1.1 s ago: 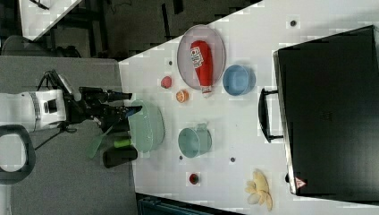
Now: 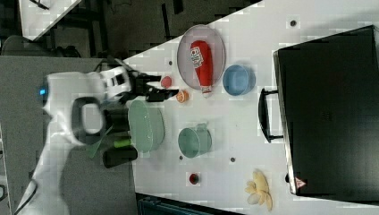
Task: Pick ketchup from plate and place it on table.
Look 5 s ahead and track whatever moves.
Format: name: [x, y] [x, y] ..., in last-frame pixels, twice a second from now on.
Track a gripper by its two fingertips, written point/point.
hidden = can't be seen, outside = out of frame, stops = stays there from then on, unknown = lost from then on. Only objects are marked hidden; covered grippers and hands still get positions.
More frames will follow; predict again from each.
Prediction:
red ketchup bottle: [203, 65] [203, 65] [203, 65] [203, 65] [205, 65] [203, 67] [192, 70] [187, 86] [201, 111] [212, 127] [220, 127]
black robot gripper: [160, 78]/[178, 91] [181, 75]/[195, 82] [198, 71]/[208, 72] [200, 65]/[210, 64] [205, 64]/[215, 63] [205, 65]/[215, 65] [195, 69]/[204, 68] [190, 84]/[200, 85] [203, 110]/[214, 112] [210, 124]/[222, 129] [205, 120]/[219, 129]

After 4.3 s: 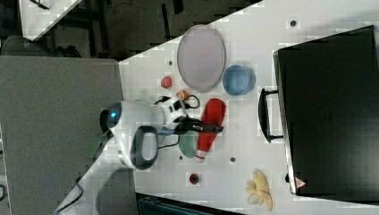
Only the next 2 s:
red ketchup bottle: [210, 127] [217, 127] [225, 127] [229, 127] [229, 127]
black robot gripper: [212, 126]/[223, 129] [207, 121]/[220, 129] [201, 117]/[217, 129] [179, 108]/[195, 126] [156, 100]/[171, 121]

